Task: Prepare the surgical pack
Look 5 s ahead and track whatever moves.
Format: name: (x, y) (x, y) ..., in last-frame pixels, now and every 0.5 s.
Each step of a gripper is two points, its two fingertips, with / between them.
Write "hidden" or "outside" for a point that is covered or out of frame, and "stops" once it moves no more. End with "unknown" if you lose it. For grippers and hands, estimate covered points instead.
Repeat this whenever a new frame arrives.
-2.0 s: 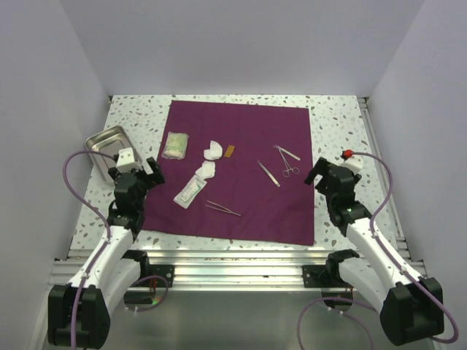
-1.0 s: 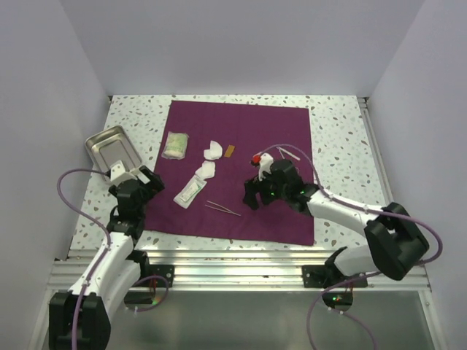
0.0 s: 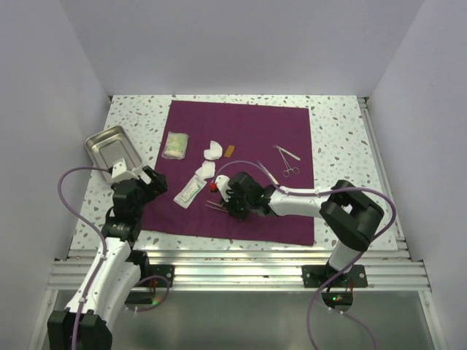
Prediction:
thin steel tweezers: (223, 209) (220, 202) (217, 196) (210, 192) (209, 192) (204, 192) (175, 180) (144, 162) (136, 159) (131, 156) (137, 154)
robot's left gripper: (142, 186)/(163, 176) (164, 186)/(181, 174) (189, 187)/(201, 174) (197, 187)/(205, 177) (200, 186)/(203, 181) (200, 184)/(200, 184) (166, 170)/(166, 170) (131, 147)/(131, 147) (114, 141)/(114, 141) (124, 149)/(124, 149) (128, 147)/(134, 144)
robot's right gripper: (231, 214)/(232, 212) (227, 207)/(227, 207) (221, 201)/(221, 201) (213, 197)/(213, 197) (209, 196)/(209, 196) (209, 200)/(212, 198) (226, 189)/(237, 182) (239, 199)/(250, 193) (248, 207)/(258, 201) (249, 202)/(259, 196) (250, 200)/(261, 194)

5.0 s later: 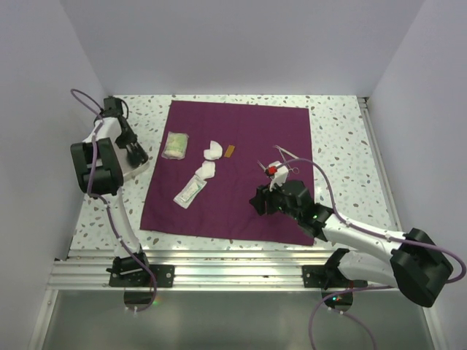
steel tray: (120, 154) (125, 155) (125, 155) (125, 154) (125, 150) (130, 156) (131, 160) stops
thin steel tweezers: (136, 155) (140, 152) (140, 152) (140, 152) (142, 152) (146, 160) (147, 164) (147, 164) hidden hidden hidden
robot's left gripper: (128, 147)/(134, 144) (128, 153)/(140, 147) (126, 140)/(140, 132) (141, 144)/(150, 139) (146, 144)/(146, 144) (153, 160)/(153, 160) (148, 162)/(151, 162) (143, 152)/(148, 151) (145, 152)/(160, 148) (145, 166)/(167, 158) (154, 168)/(174, 162)
robot's right gripper: (250, 200)/(260, 194) (250, 199)/(261, 193) (250, 199)/(261, 193) (252, 199)/(263, 193) (253, 199)/(264, 193) (253, 199)/(263, 193) (252, 199)/(262, 193) (261, 189)/(273, 185) (264, 178)/(275, 176) (262, 172)/(273, 169) (265, 172)/(269, 171)

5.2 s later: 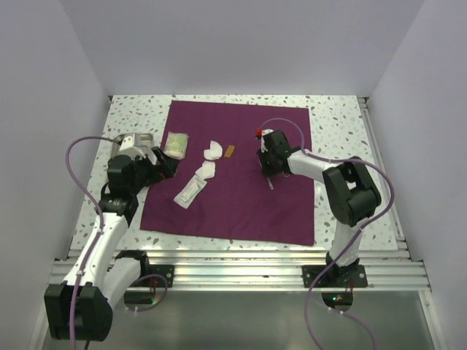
flat pointed steel tweezers: (266, 174) (247, 172) (242, 172) (237, 172) (229, 170) (188, 162) hidden (144, 163) hidden hidden hidden
robot's left gripper: (158, 166)/(178, 161) (191, 169)/(207, 166) (222, 175)/(235, 177) (235, 174)/(239, 174) (238, 175)/(238, 175) (188, 164)/(188, 164) (142, 159)/(142, 159) (135, 161)/(135, 161) (142, 160)/(142, 160) (144, 161)/(145, 161) (140, 162)/(148, 162)
robot's right gripper: (264, 173)/(266, 172) (245, 170)/(247, 170) (232, 165)/(233, 165) (229, 165)/(231, 165) (229, 167)/(235, 167) (234, 161)/(243, 159) (235, 163)/(244, 161) (237, 168)/(246, 166) (239, 169)/(248, 167) (245, 160)/(255, 160) (250, 159)/(260, 159)

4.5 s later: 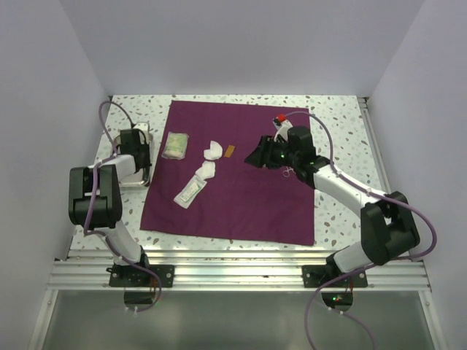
robot's left gripper: (143, 161)/(145, 161) (141, 162)/(148, 162) (147, 151)/(154, 151) (157, 144)/(165, 144) (151, 145)/(164, 143) (148, 145)/(162, 142) (147, 146)/(158, 142) (149, 153)/(155, 150) (147, 150)/(155, 148) (144, 152)/(156, 148) (130, 153)/(146, 144)
robot's right gripper: (245, 160)/(256, 160) (249, 159)/(259, 160) (272, 148)/(284, 147) (279, 150)/(290, 146) (279, 156)/(286, 154) (281, 155)/(282, 154) (277, 158)/(277, 158) (276, 154)/(280, 153) (275, 157)/(280, 156) (275, 155)/(280, 154) (274, 154)/(276, 154)

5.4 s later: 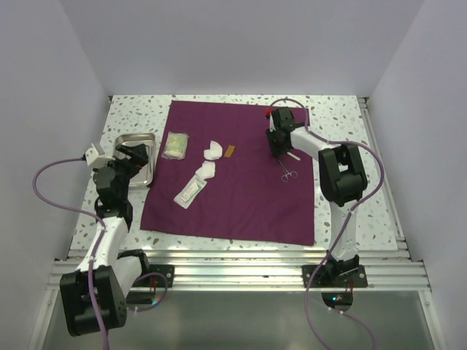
ring-handled steel forceps: (285, 170) (285, 170) (283, 170) (276, 174) (272, 179) stops
steel scalpel handle: (287, 152) (287, 152) (287, 152) (287, 152) (287, 152) (287, 152) (287, 152) (287, 152) (285, 154) (278, 157) (266, 152)
robot's left gripper: (126, 158)/(142, 145) (131, 159)/(147, 146) (135, 157)/(152, 146) (184, 145)/(202, 144) (220, 155)/(238, 157) (209, 147)/(228, 147) (206, 144)/(225, 145) (205, 143)/(224, 144) (204, 143)/(223, 144) (210, 142)/(228, 145) (230, 153)/(246, 156)
robot's right gripper: (273, 154)/(277, 153) (275, 156)/(278, 155) (277, 156)/(277, 156) (272, 160)/(272, 160) (267, 155)/(268, 155) (266, 155)/(274, 153) (276, 148)/(288, 143) (276, 149)/(288, 144) (278, 151)/(283, 149) (274, 151)/(275, 151) (265, 141)/(266, 141)

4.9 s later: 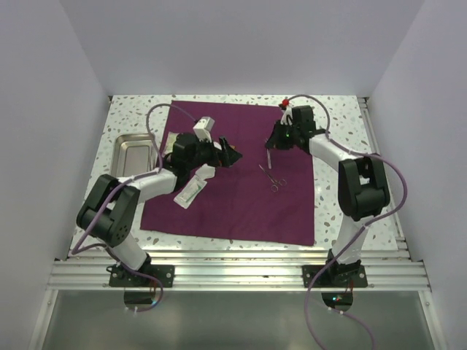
steel scalpel handle: (269, 154) (257, 147) (251, 153) (233, 153) hidden hidden hidden hidden hidden (147, 163) (147, 163)
robot's left gripper: (225, 152)/(241, 155) (243, 157)/(256, 160) (251, 159)/(254, 159) (238, 158)/(238, 158) (161, 152)/(161, 152) (138, 166)/(138, 166) (141, 168)/(141, 168) (140, 164)/(144, 163) (138, 162)/(144, 161) (146, 145)/(154, 143) (137, 150)/(156, 143)
robot's right gripper: (267, 146)/(268, 146) (256, 138)/(257, 138) (248, 144)/(249, 144) (248, 140)/(261, 142) (253, 130)/(267, 133) (254, 133)/(267, 136) (255, 133)/(268, 135) (255, 134)/(268, 137) (258, 141)/(273, 142) (259, 164)/(277, 161) (258, 167)/(269, 164)

